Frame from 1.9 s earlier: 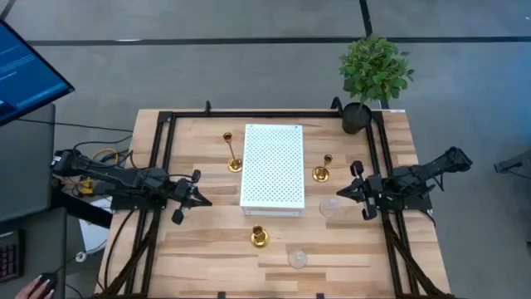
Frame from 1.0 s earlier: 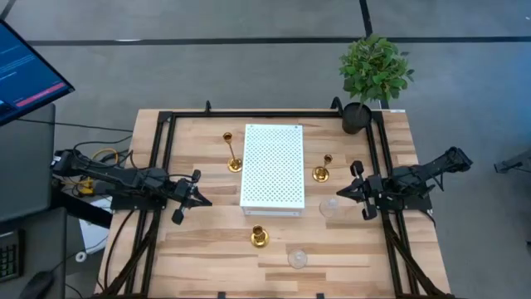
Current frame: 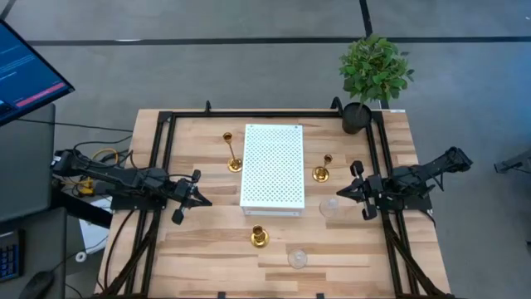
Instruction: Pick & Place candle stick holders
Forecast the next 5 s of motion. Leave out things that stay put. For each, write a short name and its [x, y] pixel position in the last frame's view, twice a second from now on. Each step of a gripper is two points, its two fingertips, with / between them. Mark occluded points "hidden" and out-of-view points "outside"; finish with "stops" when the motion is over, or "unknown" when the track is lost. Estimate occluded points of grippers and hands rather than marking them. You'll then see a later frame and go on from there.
robot's left gripper: [213, 205]/[213, 206] [213, 205]/[213, 206] [214, 203]/[214, 204] [214, 203]/[214, 204] [214, 203]/[214, 203] [216, 194]/[216, 195] [217, 189]/[217, 190] [218, 196]/[218, 196] [225, 211]/[225, 212] [230, 227]/[230, 227] [234, 216]/[234, 216]
robot's right gripper: [337, 194]/[337, 194] [337, 194]/[337, 194] [337, 194]/[337, 194] [336, 190]/[336, 190] [336, 190]/[336, 190] [337, 190]/[337, 190] [337, 190]/[337, 190] [336, 190]/[336, 190] [334, 181]/[334, 181] [333, 181]/[333, 181] [327, 179]/[327, 179]

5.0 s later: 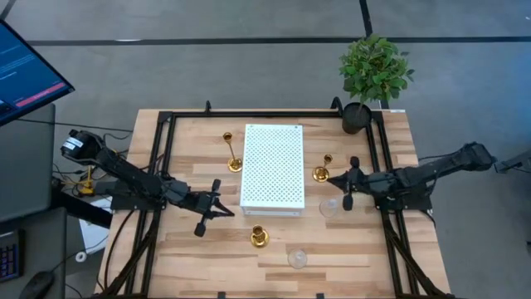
short gold candlestick holder: [323, 169] [323, 169] [323, 169] [323, 169] [323, 169] [324, 168] [321, 166] [323, 157] [329, 147] [329, 136] [323, 134]
robot's left gripper: [234, 216]/[234, 216] [234, 216]/[234, 216] [234, 216]/[234, 216] [235, 213]/[235, 213] [235, 213]/[235, 213] [235, 213]/[235, 213] [235, 213]/[235, 213] [237, 203]/[237, 204] [236, 178]/[236, 178] [232, 153]/[232, 153] [234, 162]/[234, 162]
robot's right gripper: [327, 179]/[327, 179] [328, 175]/[329, 173] [324, 174]/[329, 167] [323, 168]/[327, 162] [321, 167]/[325, 162] [322, 165]/[322, 164] [320, 163]/[320, 163] [322, 153]/[322, 153] [330, 143]/[330, 143] [327, 132]/[327, 132] [325, 127]/[325, 127]

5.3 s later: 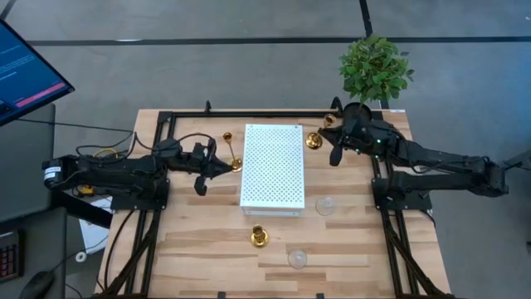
short gold candlestick holder: [319, 134] [295, 144] [276, 162] [266, 174] [261, 178] stops
robot's left gripper: [234, 169]/[234, 170] [234, 172]/[234, 172] [234, 172]/[234, 172] [234, 172]/[234, 172] [234, 172]/[234, 173] [234, 173]/[234, 173] [234, 173]/[234, 173] [232, 180]/[232, 180] [230, 203]/[230, 203] [232, 204]/[232, 204] [228, 171]/[228, 171]
robot's right gripper: [317, 130]/[317, 130] [291, 139]/[291, 139] [275, 161]/[275, 161] [262, 172]/[262, 172] [256, 176]/[256, 176] [257, 179]/[256, 176] [264, 181]/[261, 172] [285, 175]/[283, 169] [294, 168]/[294, 168] [302, 159]/[302, 159] [303, 160]/[303, 160]

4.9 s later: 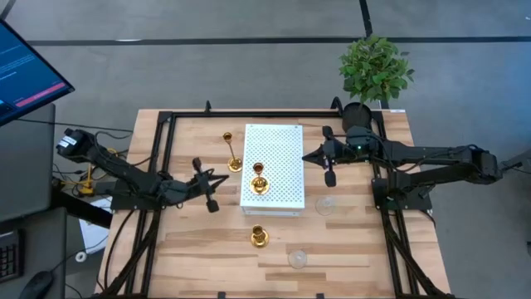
robot's left gripper: [229, 176]/[229, 176] [229, 162]/[229, 162] [228, 159]/[228, 159] [230, 156]/[231, 158] [227, 146]/[231, 153] [234, 148]/[238, 155] [234, 148]/[237, 154] [234, 149]/[237, 155] [231, 153]/[235, 160] [221, 157]/[225, 164] [223, 195]/[221, 202]

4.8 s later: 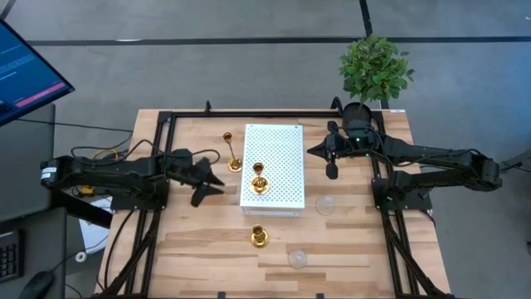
medium gold candlestick holder: [259, 237] [259, 237] [259, 237] [259, 237] [259, 237] [259, 236] [260, 234] [252, 225] [231, 207] [214, 184] [223, 157]
robot's left gripper: [224, 186]/[223, 193] [223, 213]/[219, 220] [230, 226]/[227, 235] [245, 234]/[242, 243] [256, 229]/[254, 239] [260, 229]/[259, 239] [263, 223]/[262, 233] [259, 235]/[259, 235] [233, 218]/[233, 219] [211, 179]/[211, 180] [221, 154]/[222, 154]

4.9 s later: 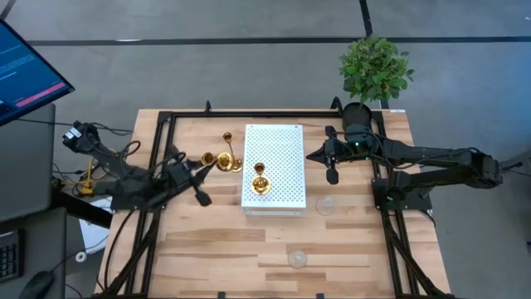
medium gold candlestick holder: [219, 160] [237, 146] [249, 137] [255, 140] [260, 147] stops
robot's left gripper: [217, 157]/[218, 158] [238, 141]/[238, 141] [247, 128]/[247, 128] [257, 134]/[257, 135] [262, 142]/[262, 142] [260, 142]/[260, 143] [259, 141]/[260, 145] [259, 140]/[261, 146] [252, 139]/[254, 146] [238, 141]/[239, 147] [227, 156]/[228, 162]

